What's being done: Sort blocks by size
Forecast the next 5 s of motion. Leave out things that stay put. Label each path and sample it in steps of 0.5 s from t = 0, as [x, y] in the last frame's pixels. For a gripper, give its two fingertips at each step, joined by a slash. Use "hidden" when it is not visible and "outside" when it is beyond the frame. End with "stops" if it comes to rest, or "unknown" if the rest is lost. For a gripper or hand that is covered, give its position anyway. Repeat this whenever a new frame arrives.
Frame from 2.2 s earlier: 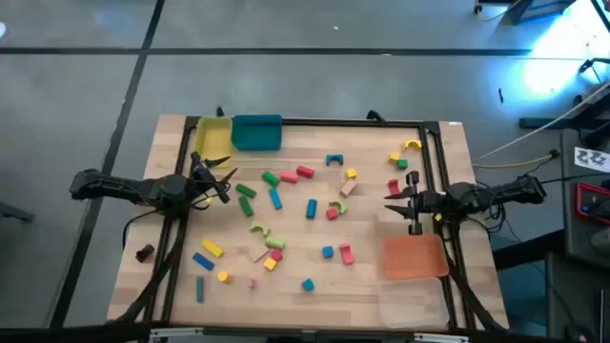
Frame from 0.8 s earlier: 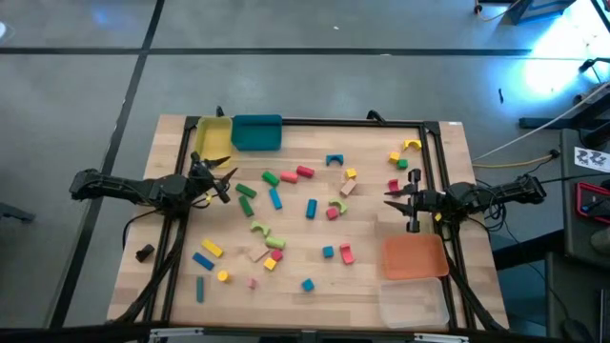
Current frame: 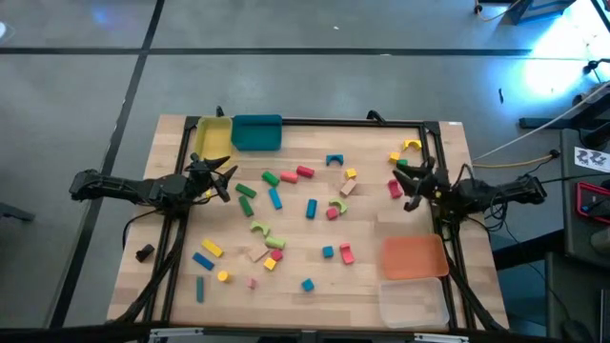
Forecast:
red arch block: [394, 189] [394, 189] [394, 189] [394, 189] [394, 189] [394, 189] [394, 189] [394, 189] [393, 190] [380, 196] [381, 219]
robot's right gripper: [393, 171]/[396, 164] [412, 150]/[421, 142] [407, 153]/[418, 145] [394, 174]/[408, 170] [389, 183]/[404, 179] [388, 184]/[402, 179] [386, 185]/[400, 180] [384, 186]/[397, 181] [386, 188]/[394, 184] [372, 191]/[378, 189] [375, 223]/[379, 218]

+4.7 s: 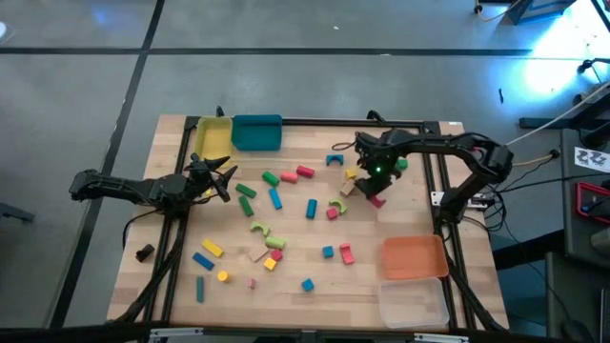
red arch block: [375, 198] [386, 232] [411, 245] hidden hidden [402, 266] stops
light green arch block: [259, 228] [259, 228] [259, 228] [259, 228] [259, 228] [259, 228] [259, 228] [269, 209] [279, 192] [285, 187] [291, 181]
robot's left gripper: [230, 158]/[237, 166] [230, 158]/[237, 166] [234, 162]/[240, 170] [243, 172]/[246, 182] [264, 206]/[264, 218] [263, 219]/[261, 230] [259, 221]/[257, 231] [265, 217]/[264, 224] [280, 188]/[281, 195] [294, 181]/[295, 189] [296, 175]/[297, 184]
robot's right gripper: [367, 200]/[373, 198] [378, 236]/[380, 229] [403, 252]/[405, 242] [407, 259]/[407, 247] [402, 250]/[403, 238] [380, 223]/[382, 211] [345, 210]/[347, 198] [341, 193]/[344, 181] [340, 202]/[342, 191] [320, 194]/[323, 181] [307, 190]/[308, 176]

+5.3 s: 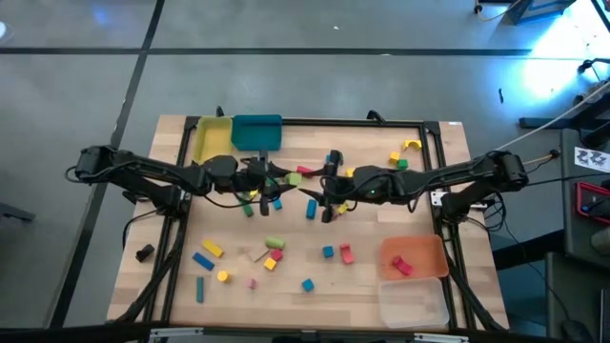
light green arch block: [295, 178] [294, 190] [293, 191] [299, 191] [334, 191] [384, 236] [396, 248] hidden [423, 248] stops
robot's left gripper: [297, 177]/[297, 186] [297, 184]/[297, 193] [297, 185]/[297, 195] [296, 186]/[296, 199] [279, 184]/[280, 198] [276, 178]/[277, 191] [274, 178]/[274, 191] [259, 189]/[257, 202] [251, 203]/[245, 214] [251, 207]/[246, 216] [265, 197]/[265, 202]
robot's right gripper: [299, 187]/[301, 173] [296, 189]/[298, 175] [291, 188]/[292, 183] [294, 186]/[294, 182] [335, 196]/[336, 193] [388, 243]/[388, 240] [401, 256]/[401, 253] [397, 254]/[401, 245] [394, 254]/[397, 244] [367, 223]/[370, 212] [358, 191]/[359, 180]

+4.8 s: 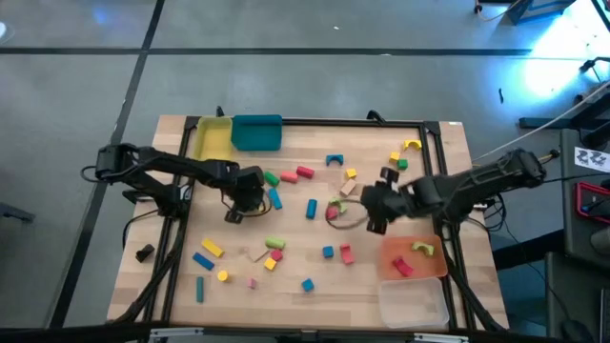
dark green cylinder block: hidden [246, 191] [246, 191] [246, 191] [246, 191] [246, 191] [246, 191] [246, 191] [248, 190] [258, 186] hidden
robot's left gripper: [255, 203]/[253, 207] [284, 162]/[285, 167] [259, 118]/[262, 122] [256, 115]/[263, 123] [250, 164]/[252, 173] [245, 182]/[244, 190] [245, 187]/[243, 195] [252, 183]/[251, 191] [250, 186]/[248, 193] [252, 188]/[252, 193] [276, 169]/[277, 173]
robot's right gripper: [363, 203]/[366, 192] [346, 167]/[347, 156] [344, 154]/[345, 144] [348, 159]/[348, 148] [351, 169]/[350, 159] [350, 170]/[349, 160] [350, 170]/[349, 160] [350, 170]/[349, 160] [350, 170]/[349, 160] [349, 178]/[347, 168] [348, 183]/[345, 174]

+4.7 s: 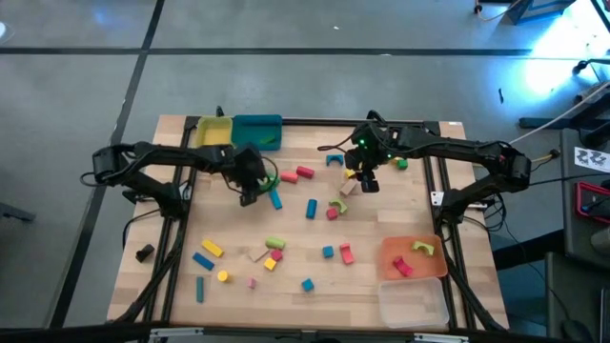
dark green cylinder block: [262, 185] hidden hidden hidden hidden hidden hidden [256, 136] hidden hidden hidden
robot's left gripper: [261, 188]/[261, 192] [275, 147]/[277, 151] [253, 119]/[257, 123] [251, 121]/[258, 127] [251, 121]/[259, 129] [251, 121]/[259, 129] [253, 121]/[260, 128] [284, 132]/[287, 142] [293, 152]/[294, 163] [280, 161]/[280, 172] [273, 166]/[272, 177]
robot's right gripper: [349, 178]/[347, 168] [348, 186]/[344, 177] [350, 189]/[345, 181] [350, 190]/[345, 182] [352, 191]/[348, 184] [353, 195]/[348, 188] [357, 194]/[353, 187] [370, 212]/[369, 204] [401, 249]/[401, 239] [410, 258]/[409, 247] [407, 257]/[406, 247]

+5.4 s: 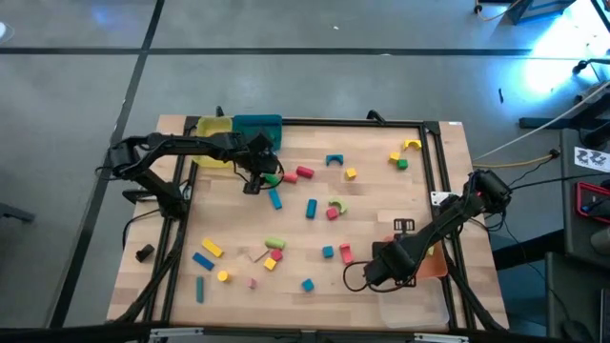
dark green cylinder block: [271, 178] [271, 178] [271, 178] [270, 177] [267, 165] [255, 146] [241, 137] [240, 140] hidden hidden hidden
red cylinder block: [305, 171] [305, 171] [305, 171] [305, 171] [305, 171] [305, 171] [305, 171] [304, 171] [301, 169] [298, 167] [289, 165]
robot's left gripper: [272, 172]/[270, 182] [274, 171]/[271, 182] [273, 172]/[270, 182] [271, 173]/[268, 182] [271, 169]/[270, 175] [245, 137]/[248, 144] [211, 136]/[218, 140] [207, 137]/[218, 143] [232, 142]/[240, 149] [267, 146]/[270, 157] [276, 149]/[277, 161]
robot's right gripper: [406, 257]/[406, 246] [408, 253]/[410, 241] [414, 252]/[418, 237] [387, 228]/[394, 214] [353, 191]/[356, 176] [322, 159]/[326, 146] [302, 164]/[306, 151] [305, 173]/[308, 161] [306, 178]/[309, 168] [304, 173]/[306, 166] [286, 170]/[287, 163]

